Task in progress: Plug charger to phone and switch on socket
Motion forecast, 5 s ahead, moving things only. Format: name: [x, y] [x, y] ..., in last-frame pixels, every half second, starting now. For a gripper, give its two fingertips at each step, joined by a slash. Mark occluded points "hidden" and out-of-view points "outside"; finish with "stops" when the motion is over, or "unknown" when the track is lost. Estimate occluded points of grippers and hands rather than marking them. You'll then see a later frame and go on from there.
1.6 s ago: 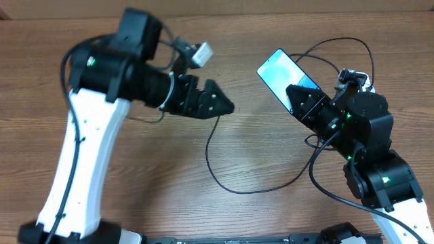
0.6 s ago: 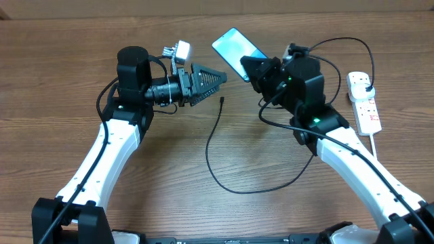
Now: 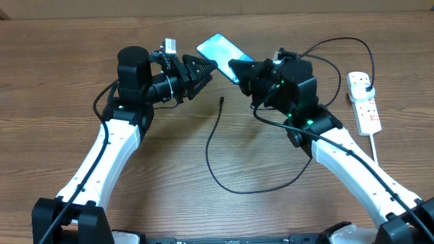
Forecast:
blue-screen smartphone: [226, 58] [221, 62] [216, 65] [212, 64] [210, 63] [207, 65] [204, 67] [186, 70] [171, 76] [165, 80] [165, 81]
robot's left gripper: [210, 75]/[215, 64] [209, 66]/[211, 61] [205, 62]/[208, 55] [206, 56]/[207, 49] [207, 53]/[207, 50] [207, 52]/[207, 51] [205, 56]/[205, 56] [179, 59]/[179, 58] [164, 63]/[164, 63] [167, 68]/[167, 68] [167, 68]/[167, 68]
robot's right gripper: [232, 65]/[232, 65] [224, 70]/[224, 70] [221, 70]/[221, 70] [215, 70]/[215, 70] [214, 70]/[214, 70] [214, 69]/[214, 71] [209, 64]/[215, 87] [269, 66]/[279, 92] [249, 93]/[263, 106] [226, 92]/[233, 99] [221, 100]/[227, 107]

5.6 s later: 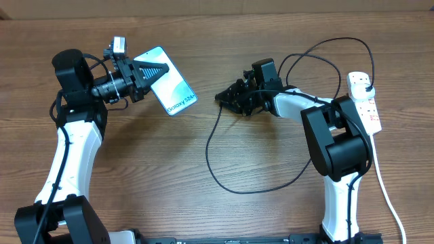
blue-screen smartphone: [165, 81] [166, 81] [166, 83] [167, 87] [167, 79] [167, 70] [174, 68] [181, 71] stops
black charger cable: [292, 115] [294, 117] [301, 113] [304, 114] [299, 115] [294, 116] stops
robot's left gripper: [167, 68]/[167, 68] [167, 68]/[167, 68] [168, 71]/[168, 71] [170, 74]/[170, 74] [169, 71]/[169, 71] [165, 54]/[165, 54] [182, 54]/[182, 54] [185, 58]/[185, 58] stops
robot's right gripper: [218, 98]/[221, 102] [221, 102]/[221, 102] [235, 84]/[235, 84] [243, 100]/[243, 100] [217, 128]/[217, 128] [207, 116]/[207, 116] [197, 121]/[197, 121] [196, 123]/[196, 123] [196, 124]/[196, 124] [197, 124]/[197, 124] [205, 119]/[205, 119]

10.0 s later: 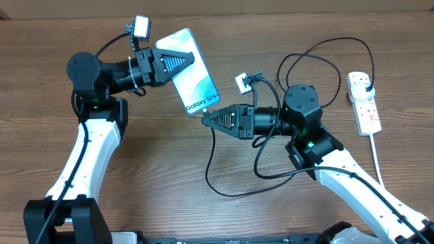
blue-screen smartphone: [187, 71] [188, 71] [188, 70] [188, 71] [190, 71] [192, 72] [192, 72] [189, 82] [188, 93] [189, 104] [189, 116]
black charger cable: [292, 117] [292, 117] [292, 117] [292, 117] [292, 117] [292, 117] [292, 117] [290, 119] [289, 123] [288, 127] [288, 131]
robot's left gripper: [193, 58]/[193, 58] [193, 58]/[193, 58] [193, 58]/[193, 58] [194, 58]/[194, 58] [197, 59]/[197, 59] [198, 59]/[198, 59] [198, 59]/[198, 59] [194, 69]/[194, 69] [195, 85]/[195, 85] [192, 95]/[192, 95] [191, 106]/[191, 106]
robot's right gripper: [205, 117]/[205, 117] [206, 117]/[206, 117] [206, 116]/[206, 116] [208, 116]/[208, 116] [208, 115]/[208, 115] [209, 115]/[209, 115] [209, 116]/[209, 116] [211, 114]/[214, 112] [227, 112]/[233, 113] [229, 118]/[241, 120] [230, 118]/[244, 120]

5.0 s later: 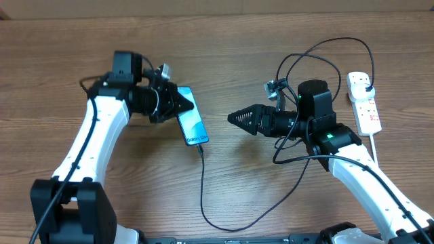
blue-screen smartphone: [189, 116] [183, 106] [187, 111] [189, 116] [191, 120] stops
robot's left gripper: [191, 106]/[191, 106] [186, 98]/[186, 98] [190, 104]/[190, 104] [191, 107]/[191, 107] [193, 113]/[193, 113] [188, 116]/[193, 114] [185, 118]/[194, 114] [178, 118]/[189, 114] [173, 118]/[181, 116] [164, 80]/[171, 79] [142, 46]/[165, 44]
robot's right gripper: [230, 118]/[244, 120] [231, 120]/[246, 123] [232, 121]/[248, 125] [233, 121]/[249, 126] [233, 122]/[249, 127] [233, 122]/[249, 127] [233, 122]/[249, 127] [233, 122]/[249, 127] [235, 125]/[253, 131] [245, 131]/[261, 137] [278, 133]/[284, 136]

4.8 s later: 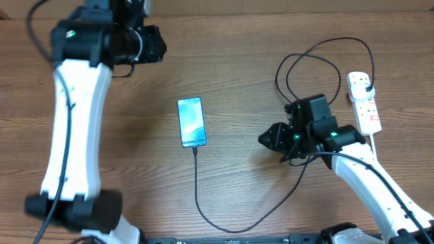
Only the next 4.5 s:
robot's left gripper: [153, 50]/[164, 48] [135, 50]/[172, 46] stops
robot's right gripper: [261, 140]/[271, 144] [323, 110]/[323, 110] [386, 97]/[386, 97] [391, 99]/[391, 99] [385, 99]/[385, 99] [379, 101]/[379, 101] [375, 98]/[375, 98] [373, 100]/[373, 100] stops

